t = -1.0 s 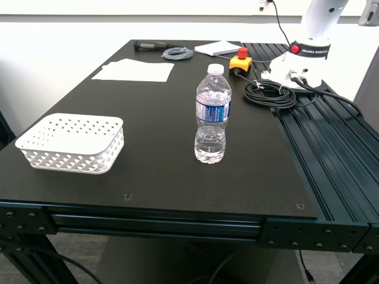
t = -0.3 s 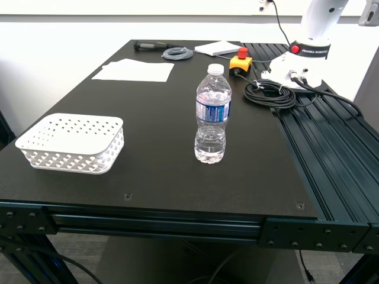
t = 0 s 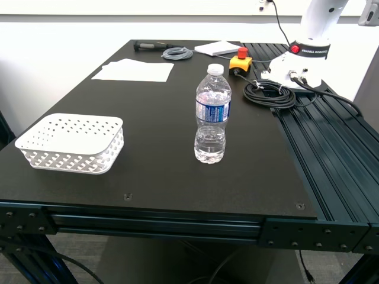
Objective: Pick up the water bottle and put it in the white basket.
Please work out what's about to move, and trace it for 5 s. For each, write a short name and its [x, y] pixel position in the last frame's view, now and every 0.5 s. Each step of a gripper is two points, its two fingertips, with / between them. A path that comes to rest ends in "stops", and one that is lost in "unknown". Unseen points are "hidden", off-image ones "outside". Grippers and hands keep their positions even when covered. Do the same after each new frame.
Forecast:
clear water bottle with blue label: [212, 114] [212, 114] [212, 114] [212, 114] [212, 114] [196, 101] [152, 69] [108, 37] [70, 70] [72, 75] [95, 115]
black robot gripper: outside [161, 17]/[162, 11] [211, 45]/[211, 39] [219, 34]/[219, 29] [229, 52]/[228, 45] [210, 59]/[209, 53] [160, 32]/[161, 26] [110, 5]/[113, 0] [79, 46]/[81, 37] [81, 51]/[83, 41] [82, 55]/[83, 50]

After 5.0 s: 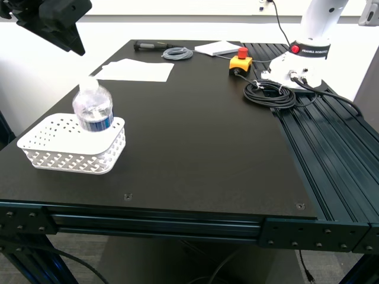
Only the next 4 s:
clear water bottle with blue label: [95, 115] [83, 110] [78, 108] stops
black robot gripper: [82, 55]/[83, 50] [77, 52]/[79, 47] stops

